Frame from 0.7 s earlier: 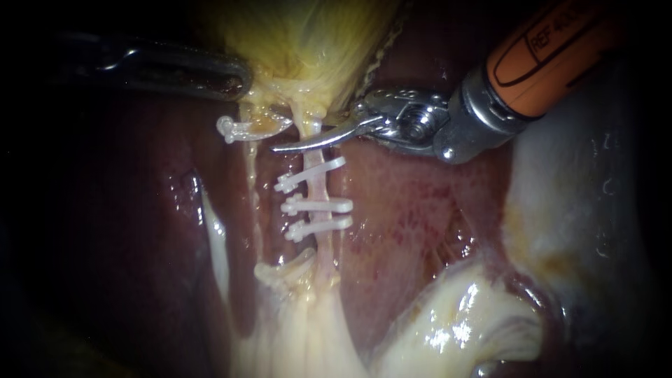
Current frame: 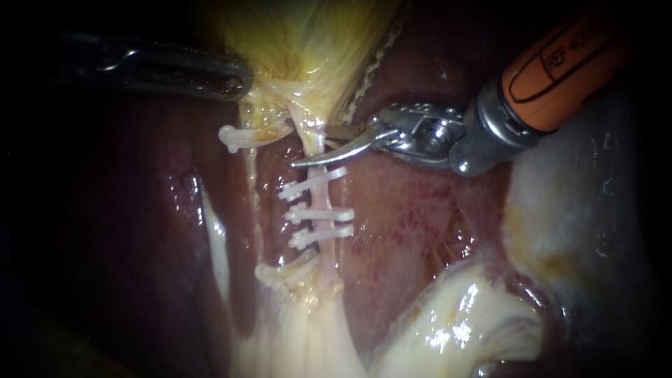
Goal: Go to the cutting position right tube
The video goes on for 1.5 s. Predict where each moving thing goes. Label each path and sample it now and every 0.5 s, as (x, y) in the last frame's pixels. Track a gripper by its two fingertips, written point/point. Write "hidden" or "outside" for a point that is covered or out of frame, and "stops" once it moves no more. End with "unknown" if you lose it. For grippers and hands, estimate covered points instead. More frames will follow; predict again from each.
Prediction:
pale pink tube with three white clips: (321, 205) (316, 207) (311, 208) (300, 209)
right gripper: (292, 164)/(301, 132) (286, 207)/(293, 172) (276, 232)/(278, 198) (247, 222)/(244, 189)

